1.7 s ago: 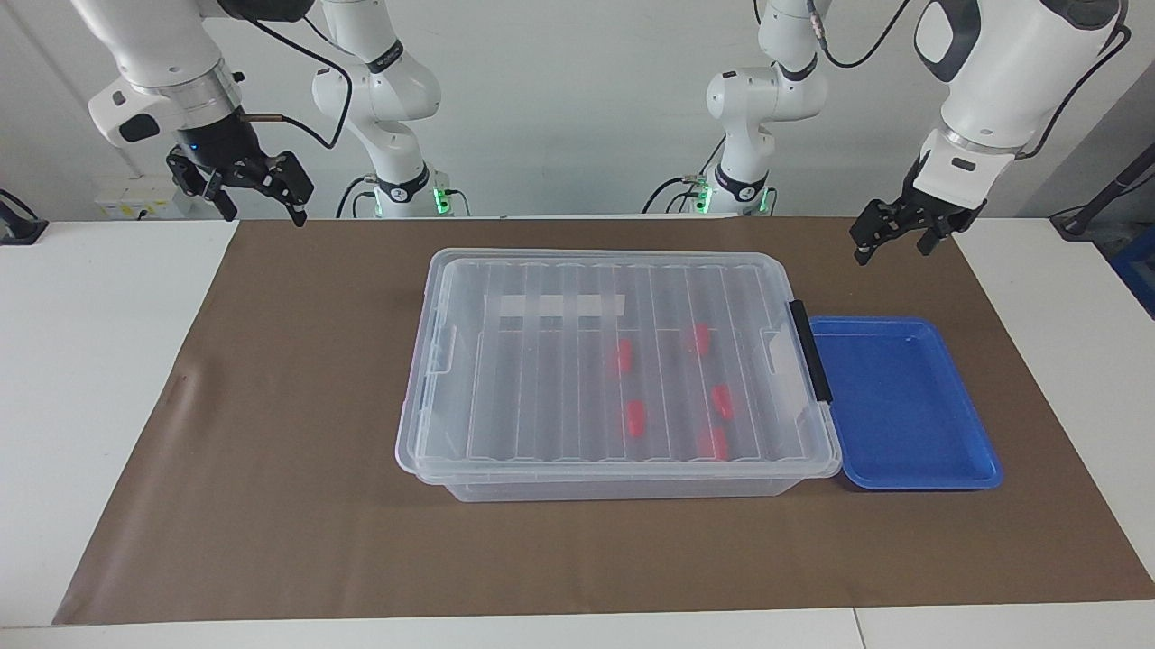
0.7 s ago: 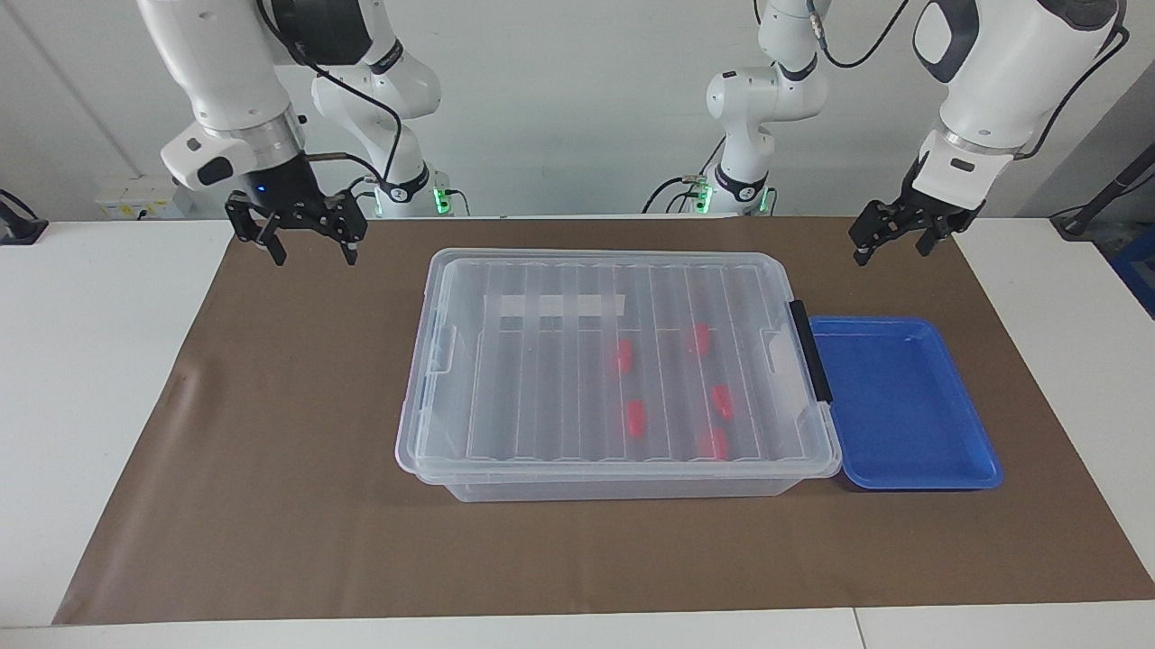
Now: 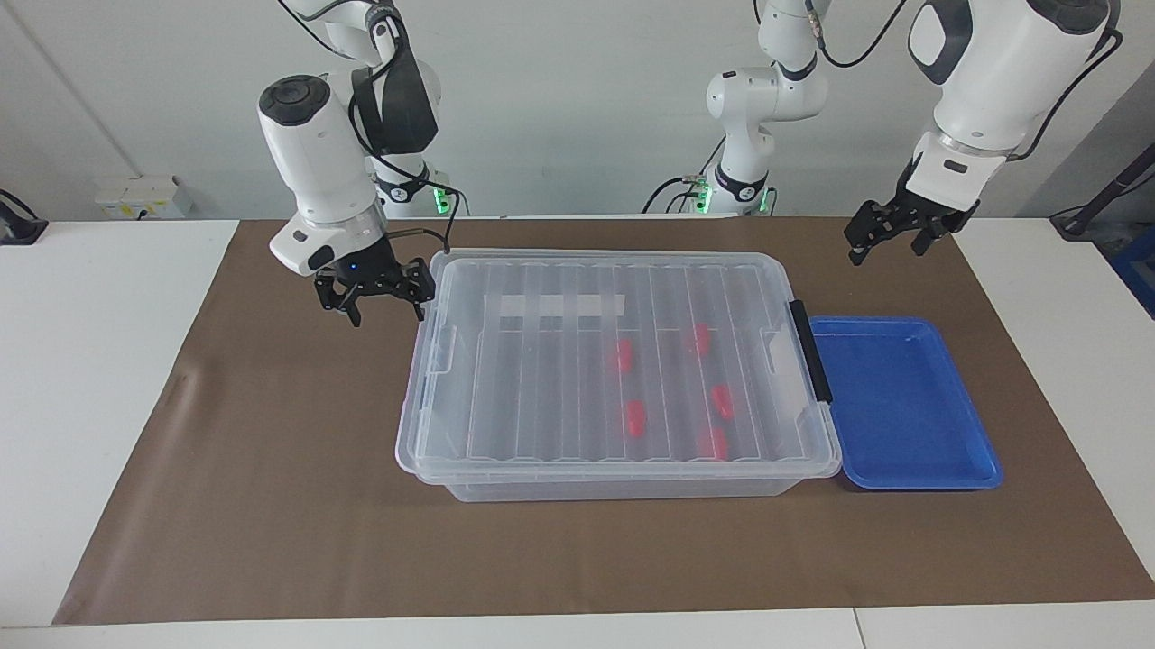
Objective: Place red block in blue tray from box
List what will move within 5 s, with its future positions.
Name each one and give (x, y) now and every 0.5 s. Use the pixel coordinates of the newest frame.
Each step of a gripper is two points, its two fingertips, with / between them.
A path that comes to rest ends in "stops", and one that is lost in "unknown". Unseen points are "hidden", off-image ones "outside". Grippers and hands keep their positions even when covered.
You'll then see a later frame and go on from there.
clear plastic box lid: (614, 362) (614, 362) (594, 362) (568, 362) (539, 362) (511, 362) (496, 362) (485, 362) (478, 362) stops
robot's left gripper: (860, 260)/(917, 251) (860, 261)/(917, 251) (860, 262)/(917, 252) (851, 272)/(905, 258) (834, 293)/(876, 272) (824, 305)/(855, 279) (752, 326)/(790, 302) (741, 354)/(781, 330) (734, 371)/(774, 348) (720, 383)/(764, 362) (700, 402)/(746, 384)
robot's right gripper: (361, 323)/(420, 318) (381, 342)/(437, 336) (363, 347)/(420, 343) (320, 350)/(378, 350) (299, 348)/(356, 350) (277, 344)/(333, 349) (263, 341)/(318, 348) (255, 335)/(310, 343) (249, 334)/(303, 343) (243, 334)/(299, 343) (236, 333)/(293, 343)

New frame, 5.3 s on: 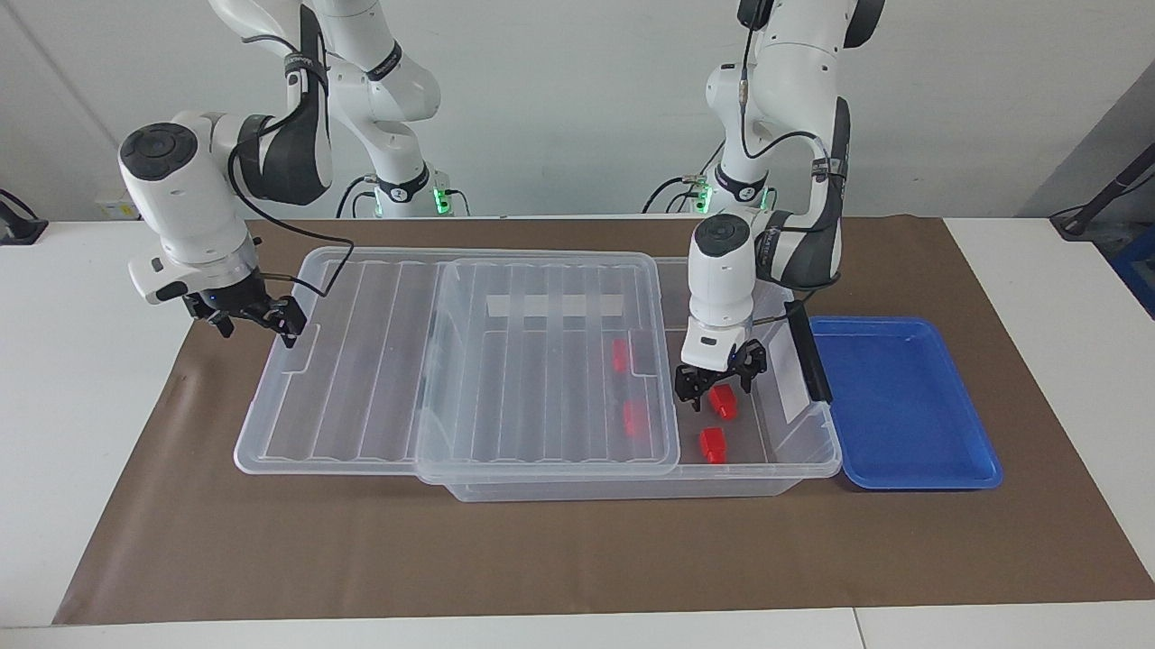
red block: (722, 400) (722, 400) (722, 400) (715, 404) (722, 406) (731, 404) (758, 372) (817, 327) (904, 309) (946, 326) (915, 361)
robot's left gripper: (698, 409)/(744, 391) (696, 410)/(742, 396) (691, 411)/(737, 398) (700, 414)/(725, 407) (710, 414)/(728, 408) (719, 412)/(737, 405) (739, 380)/(757, 370) (806, 335)/(821, 323) (888, 304)/(910, 299) (940, 325)/(963, 324) (901, 363)/(921, 362)
robot's right gripper: (231, 333)/(289, 343) (226, 324)/(286, 335) (211, 270)/(273, 280) (218, 227)/(282, 236) (231, 227)/(296, 235) (231, 227)/(296, 235) (231, 227)/(296, 235) (226, 261)/(263, 263) (231, 307)/(232, 307) (242, 351)/(242, 351) (267, 361)/(267, 361)

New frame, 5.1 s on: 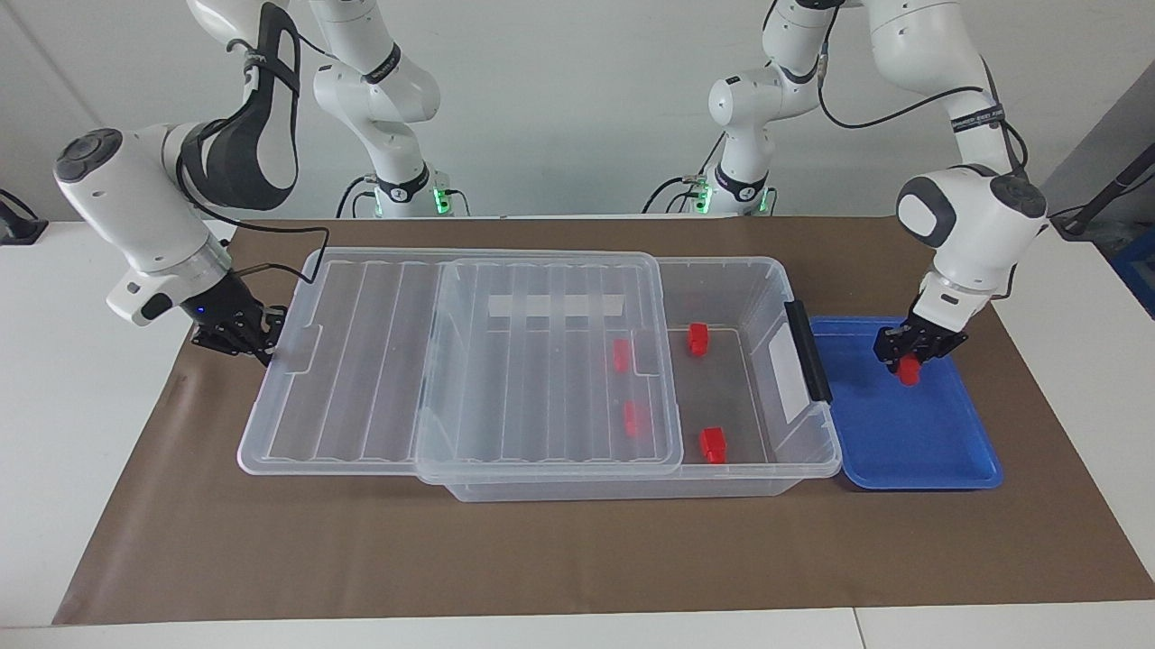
clear plastic box lid: (469, 361) (513, 362) (559, 362) (591, 362) (605, 362) stops
red block: (908, 368) (896, 388) (894, 393) (889, 400) stops
robot's left gripper: (893, 371)/(913, 370) (881, 394)/(899, 392) (879, 397)/(898, 396) (876, 405)/(897, 404) (866, 403)/(907, 400) (897, 354)/(942, 352) (899, 274)/(955, 273) (876, 233)/(932, 233) (871, 209)/(927, 206) (866, 239)/(921, 237) (870, 247)/(926, 245)
robot's right gripper: (272, 362)/(272, 362) (316, 364)/(317, 364) (359, 364)/(359, 364) (391, 363)/(392, 362) (404, 362)/(405, 362) (407, 362)/(407, 362) (379, 366)/(393, 365) (249, 312)/(315, 314) (239, 236)/(305, 240) (225, 231)/(292, 237) (231, 231)/(298, 236)

